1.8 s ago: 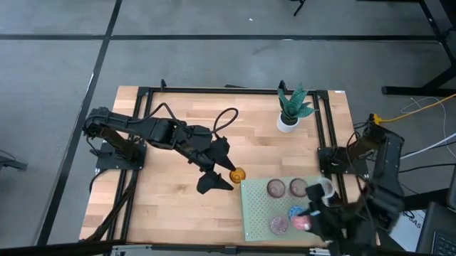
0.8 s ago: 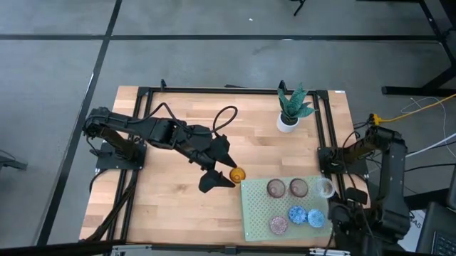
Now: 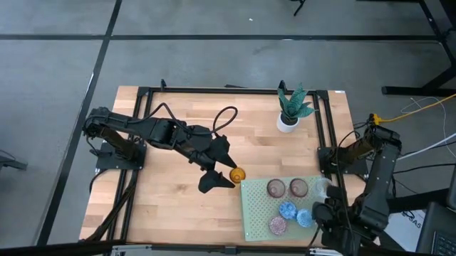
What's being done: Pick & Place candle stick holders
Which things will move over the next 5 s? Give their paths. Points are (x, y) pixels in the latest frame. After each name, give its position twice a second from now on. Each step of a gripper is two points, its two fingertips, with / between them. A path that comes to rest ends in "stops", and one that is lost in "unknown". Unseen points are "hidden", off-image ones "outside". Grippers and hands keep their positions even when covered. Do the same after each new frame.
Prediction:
mauve patterned glass candle holder: (278, 225) (278, 225) (278, 225) (278, 225) (278, 225) (278, 225) (278, 225) (278, 225) (277, 224) (270, 221) (266, 219)
robot's left gripper: (237, 167)/(235, 186) (237, 167)/(234, 186) (237, 167)/(234, 186) (237, 167)/(234, 186) (237, 167)/(234, 187) (237, 168)/(233, 188) (236, 175)/(233, 187) (231, 187)/(231, 188) (230, 190)/(230, 190) stops
robot's right gripper: (321, 221)/(322, 211) (316, 221)/(316, 208) (316, 225)/(317, 206) (316, 229)/(317, 209) (316, 231)/(317, 212) (311, 229)/(311, 218) (294, 220)/(294, 220) (285, 230)/(285, 230) (280, 225)/(280, 225) (268, 219)/(268, 219) (278, 217)/(278, 217)

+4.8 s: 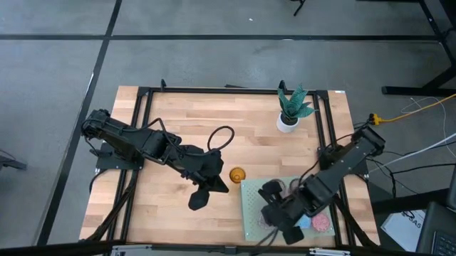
amber glass goblet candle holder: (237, 175) (237, 175) (237, 175) (237, 175) (237, 175) (237, 175) hidden hidden hidden (221, 189) (226, 223)
robot's left gripper: (228, 191)/(228, 191) (228, 191)/(228, 191) (228, 191)/(228, 191) (227, 186)/(227, 188) (217, 177)/(214, 185) (228, 175)/(221, 182) (235, 178)/(228, 183) (233, 179)/(232, 180) (219, 174)/(218, 175) (212, 187)/(212, 188) (215, 217)/(214, 218)
robot's right gripper: (268, 218)/(268, 218) (284, 209)/(284, 209) (284, 220)/(284, 220) (287, 226)/(287, 226) (289, 213)/(288, 209) (291, 201)/(290, 197) (291, 201)/(290, 197) (292, 199)/(291, 195) (291, 197)/(290, 193) (273, 195)/(268, 182) (251, 212)/(238, 197)

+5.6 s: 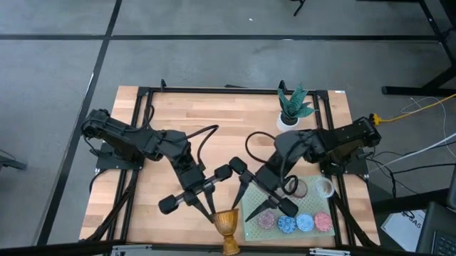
amber glass goblet candle holder: (227, 230) (223, 229) (219, 228) (215, 226) (216, 221) (213, 215) (211, 207) (214, 199) (217, 190) (228, 178) (251, 161)
robot's left gripper: (216, 220)/(215, 221) (209, 222)/(208, 222) (204, 216)/(202, 217) (205, 213)/(204, 214) (208, 208)/(206, 209) (203, 204)/(202, 204) (198, 195)/(196, 196) (194, 181)/(192, 182) (202, 182)/(201, 183) (214, 164)/(213, 164) (249, 158)/(248, 159)
robot's right gripper: (245, 222)/(232, 210) (243, 219)/(234, 212) (244, 215)/(234, 208) (242, 210)/(233, 204) (237, 204)/(228, 197) (235, 203)/(224, 192) (226, 199)/(220, 188) (230, 187)/(223, 176) (234, 179)/(227, 168) (253, 179)/(248, 170) (273, 187)/(269, 181)

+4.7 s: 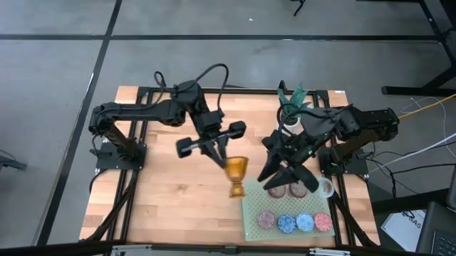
amber glass goblet candle holder: (237, 176) (261, 151) (251, 141) (241, 131) (239, 130) (238, 131) (240, 132) (241, 135) (247, 149) (256, 166) (259, 183)
robot's left gripper: (225, 166)/(224, 166) (252, 151)/(252, 151) (240, 137)/(239, 138) (236, 136)/(236, 137) (234, 137)/(233, 139) (234, 140)/(234, 141) (238, 141)/(238, 142) (238, 142)/(238, 145) (233, 138)/(232, 146) (229, 145)/(228, 155) (226, 165)/(225, 175)
robot's right gripper: (262, 188)/(257, 180) (271, 178)/(268, 171) (257, 151)/(258, 142) (242, 141)/(246, 128) (241, 137)/(243, 130) (241, 138)/(242, 133) (236, 139)/(240, 128) (239, 142)/(241, 134) (249, 150)/(250, 142) (260, 167)/(261, 159) (253, 194)/(252, 185)

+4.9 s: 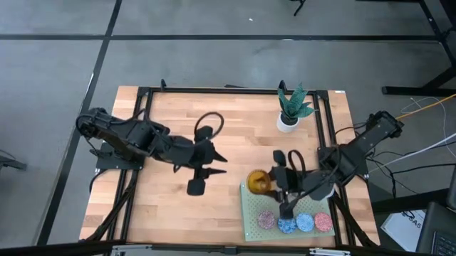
amber glass goblet candle holder: (259, 183) (260, 186) (261, 189) (261, 190) (260, 188) (259, 187) (259, 187) (260, 188) (260, 188) (267, 187) (282, 181)
robot's left gripper: (227, 161)/(226, 171) (219, 168)/(217, 177) (215, 163)/(213, 171) (199, 148)/(198, 155) (203, 153)/(203, 161) (203, 154)/(202, 162) (189, 152)/(187, 159) (182, 149)/(180, 156) stops
robot's right gripper: (254, 190)/(254, 181) (254, 196)/(254, 188) (254, 197)/(253, 188) (255, 199)/(254, 190) (254, 198)/(252, 189) (253, 196)/(252, 187) (254, 196)/(253, 187) (254, 197)/(253, 188) (254, 198)/(252, 189) (259, 201)/(257, 192) (270, 192)/(269, 185)

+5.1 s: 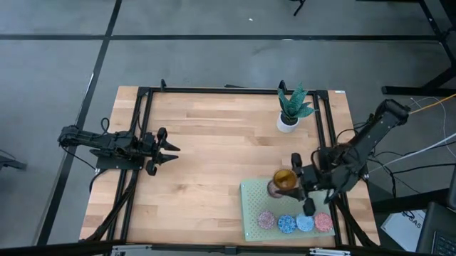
amber glass goblet candle holder: (285, 180) (306, 173) (309, 186) (312, 206) (291, 191) (261, 162) (258, 161) (261, 167) (267, 178) (287, 206) (299, 224)
robot's right gripper: (274, 192)/(272, 184) (299, 189)/(296, 182) (303, 201)/(298, 193) (307, 219)/(300, 212) (282, 201)/(278, 192) (249, 166)/(249, 158) (249, 169)/(248, 161) (247, 162)/(245, 155) (257, 188)/(254, 180) (275, 215)/(269, 208) (290, 233)/(284, 225)

